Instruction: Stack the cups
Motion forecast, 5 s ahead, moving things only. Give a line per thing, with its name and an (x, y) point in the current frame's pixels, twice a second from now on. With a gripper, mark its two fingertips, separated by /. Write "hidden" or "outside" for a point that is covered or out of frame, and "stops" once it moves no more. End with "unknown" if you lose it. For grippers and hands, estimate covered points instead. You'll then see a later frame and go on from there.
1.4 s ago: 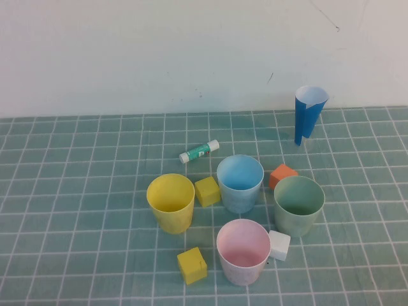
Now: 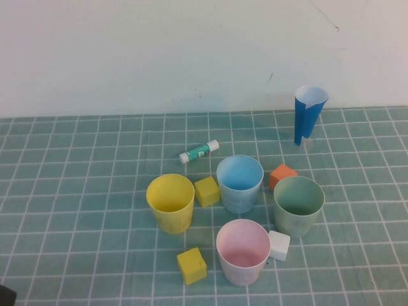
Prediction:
yellow cup: (171, 203) (171, 203) (171, 203) (171, 203) (171, 203) (171, 203) (157, 185) (216, 209) (242, 223) (244, 240) (244, 244)
robot's left gripper: (3, 301)/(3, 301) outside (1, 189)/(1, 189) (101, 169)/(101, 169) (136, 182)/(152, 188) (149, 195)/(167, 201) (142, 183)/(143, 183) (188, 191)/(189, 192) (229, 209)/(230, 210) (223, 209)/(236, 219) (212, 138)/(214, 140)

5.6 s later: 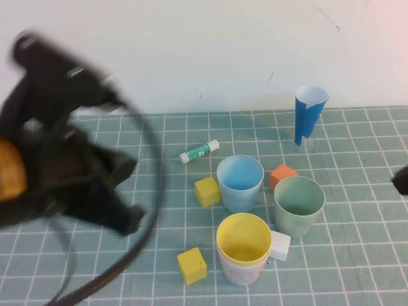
light blue cup: (240, 183) (240, 183) (240, 183) (240, 172) (244, 115) (267, 117) (304, 159) (315, 175) (306, 185) (303, 194) (305, 183)
green cup: (298, 206) (298, 206) (298, 206) (298, 206) (298, 206) (299, 206) (301, 206) (300, 206) (299, 206) (301, 202) (302, 192)
robot's left gripper: (132, 166)/(132, 166) (63, 222)/(64, 222) (42, 239)/(42, 239) (19, 245)/(20, 245) (19, 246)/(19, 246) (22, 242)/(22, 242) (34, 227)/(34, 227) (34, 230)/(34, 230) (28, 224)/(28, 224) (27, 224)/(28, 224) (24, 229)/(24, 229)
robot's right gripper: (401, 184)/(402, 182) (313, 143)/(313, 141) (254, 158)/(269, 138) (245, 183)/(257, 169) (245, 133)/(246, 132) (312, 103)/(313, 102) (327, 158)/(328, 157) (321, 160)/(322, 159) (313, 169)/(320, 163) (312, 180)/(327, 168) (306, 198)/(308, 196)

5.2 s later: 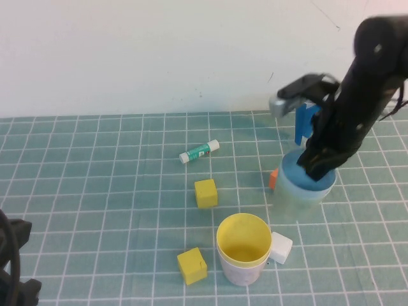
light blue cup: (306, 178) (286, 155) (253, 205) (249, 222) (244, 231) stops
green cup: (303, 187) (280, 164) (251, 214) (247, 230) (243, 238) stops
robot's left gripper: (24, 229)/(24, 229) (24, 229)/(24, 229) (24, 232)/(24, 232) (23, 233)/(23, 233) (17, 260)/(17, 260) (13, 299)/(13, 299) (15, 302)/(15, 302) stops
robot's right gripper: (312, 176)/(314, 175) (287, 148)/(289, 146) (259, 196)/(261, 194) (257, 197)/(262, 191) (303, 138)/(308, 129) (402, 206)/(402, 205) (388, 254)/(388, 253) (385, 265)/(385, 265) outside outside outside

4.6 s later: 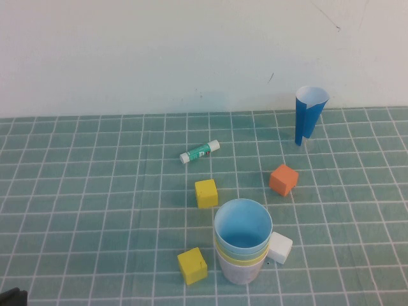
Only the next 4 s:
robot's left gripper: (15, 303)/(15, 303) (15, 303)/(15, 303) (15, 303)/(15, 303) (16, 303)/(16, 303) outside outside outside outside outside

